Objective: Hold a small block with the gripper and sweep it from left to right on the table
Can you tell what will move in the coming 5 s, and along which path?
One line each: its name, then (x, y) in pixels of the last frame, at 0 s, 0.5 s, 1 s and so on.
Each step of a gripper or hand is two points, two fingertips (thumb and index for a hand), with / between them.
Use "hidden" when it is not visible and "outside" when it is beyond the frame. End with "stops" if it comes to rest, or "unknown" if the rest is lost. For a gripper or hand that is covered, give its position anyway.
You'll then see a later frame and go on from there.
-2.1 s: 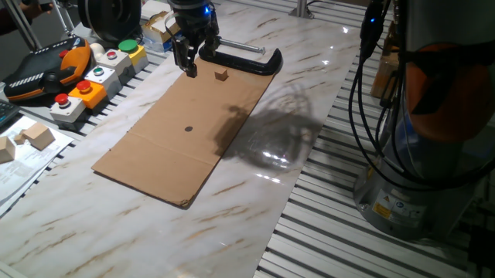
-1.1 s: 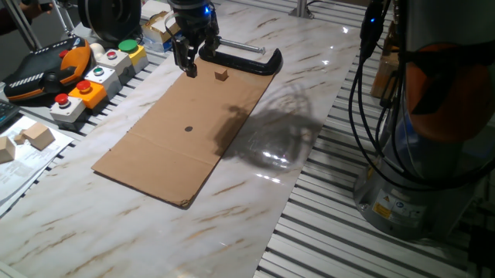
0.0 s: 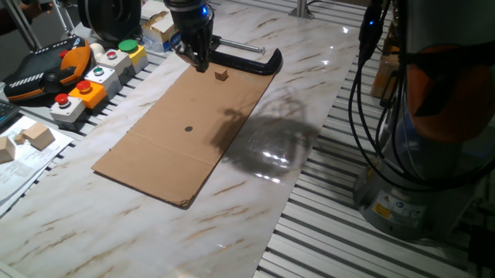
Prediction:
human hand: (42, 5)/(49, 8) (42, 5)/(49, 8) (45, 3)/(53, 7) (47, 4)/(57, 8) (49, 5)/(61, 10) (51, 5)/(63, 10) (51, 4)/(63, 9) (48, 5)/(60, 12) (43, 4)/(52, 9) stops
gripper: (202, 69)/(203, 68) (204, 68)/(204, 68) (209, 70)/(209, 70) (215, 73)/(215, 73) (216, 77)/(216, 77) (222, 71)/(222, 71) (223, 70)/(223, 70) (223, 69)/(223, 69) (223, 69)/(223, 69) (223, 66)/(223, 66) (222, 61)/(222, 61)

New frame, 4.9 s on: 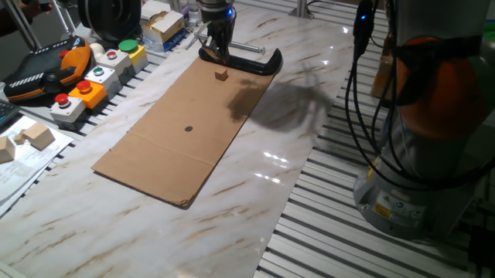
human hand: (40, 4)/(49, 7) (43, 2)/(53, 6) (45, 2)/(56, 7) (46, 2)/(56, 7) (47, 3)/(58, 7) (48, 4)/(60, 9) (49, 5)/(60, 11) (41, 4)/(51, 9) (21, 5)/(27, 9) (6, 15)/(11, 20) (6, 15)/(11, 20)
gripper: (222, 61)/(222, 61) (224, 58)/(224, 58) (226, 56)/(226, 56) (228, 53)/(228, 53) (227, 54)/(227, 54) (226, 58)/(226, 58) (225, 62)/(225, 62) stops

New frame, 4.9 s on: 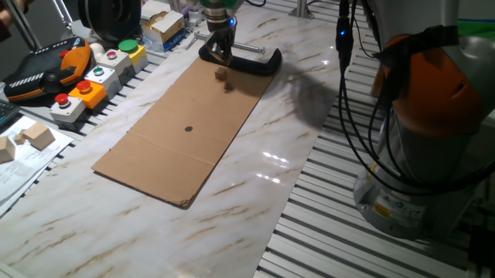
gripper: (226, 63)/(226, 63) (223, 64)/(223, 64) (221, 67)/(225, 61) (217, 71)/(226, 59) (217, 73)/(225, 62) stops

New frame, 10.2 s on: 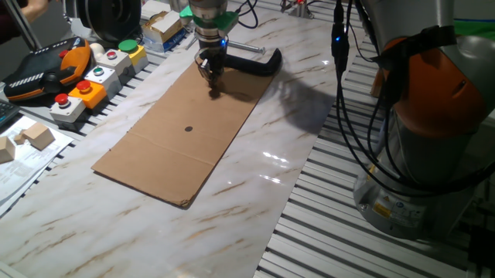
small wooden block: (216, 83) (215, 84) (213, 84) (212, 85) (211, 87) (209, 88) (208, 89) (207, 90) (205, 91) (204, 93) (202, 94)
gripper: (212, 82)/(217, 77) (211, 83)/(216, 78) (210, 84)/(215, 78) (209, 85)/(214, 79) (207, 86)/(212, 80) (206, 87)/(211, 81) (205, 88)/(209, 82) (203, 89)/(208, 83) (202, 90)/(207, 84) stops

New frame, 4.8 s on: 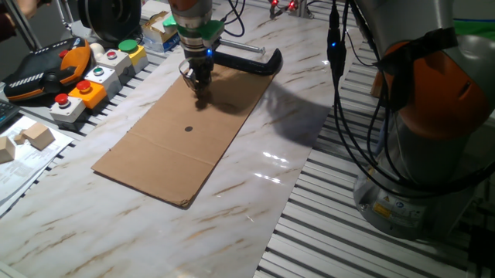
small wooden block: (203, 93) (202, 94) (201, 95) (199, 97) (196, 98) (195, 100) (193, 102) (191, 103) (189, 105) (187, 107) (186, 109)
gripper: (199, 92)/(204, 86) (198, 93)/(203, 87) (196, 94)/(202, 88) (195, 94)/(201, 88) (193, 96)/(199, 90) (191, 98)/(197, 92) (190, 100)/(195, 94) (188, 102)/(194, 96) (187, 103)/(193, 97) (185, 105)/(191, 99) (182, 107)/(189, 101)

